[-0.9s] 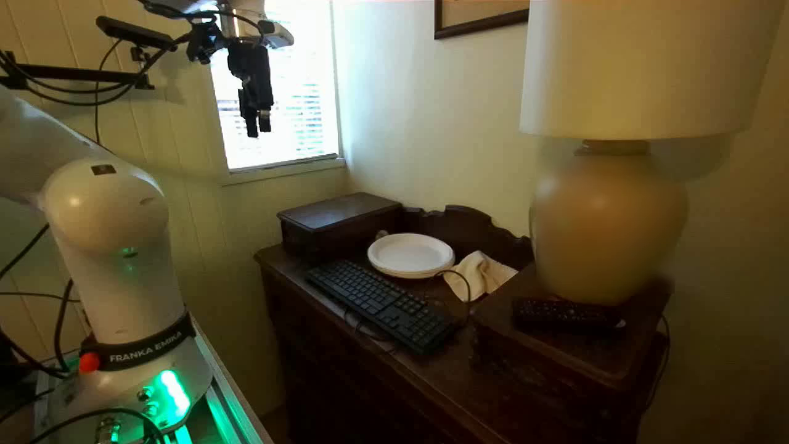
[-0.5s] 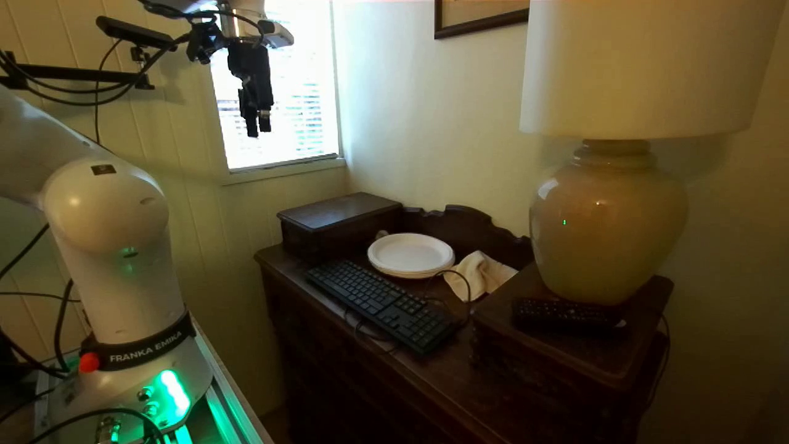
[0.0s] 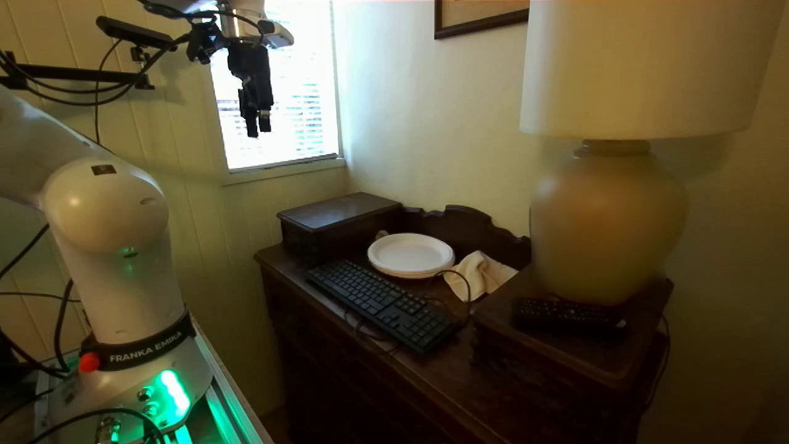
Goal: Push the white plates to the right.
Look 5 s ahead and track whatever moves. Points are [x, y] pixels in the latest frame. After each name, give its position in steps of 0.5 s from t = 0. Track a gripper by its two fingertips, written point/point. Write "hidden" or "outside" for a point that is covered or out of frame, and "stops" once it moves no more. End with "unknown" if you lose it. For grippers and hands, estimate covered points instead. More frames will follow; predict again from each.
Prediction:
gripper: [267, 131]/[257, 137] [286, 130]/[274, 133] [337, 144]/[316, 142] [376, 178]/[346, 175] [393, 200]/[358, 198] [394, 200]/[360, 199] [414, 209]/[379, 209] [424, 226]/[391, 225] [422, 244]/[404, 243] [416, 256]/[414, 256] [423, 270]/[422, 269]

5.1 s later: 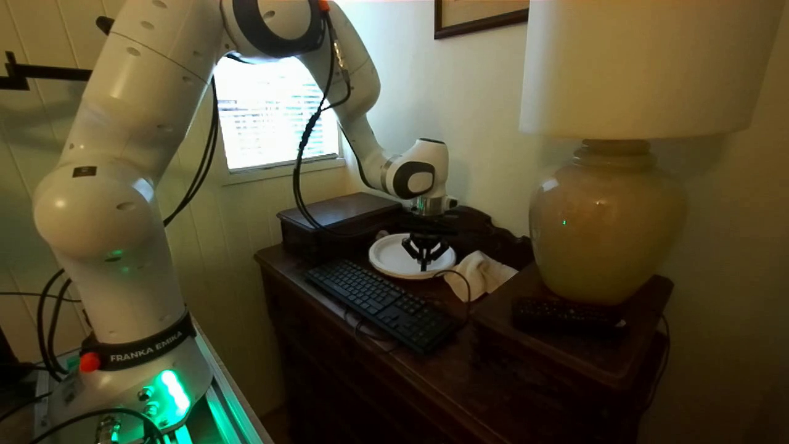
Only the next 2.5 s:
gripper: [424, 272]/[423, 272] [430, 276]/[430, 276] [430, 269]/[428, 269] [422, 235]/[405, 232] [421, 198]/[396, 193] [412, 183]/[392, 178]

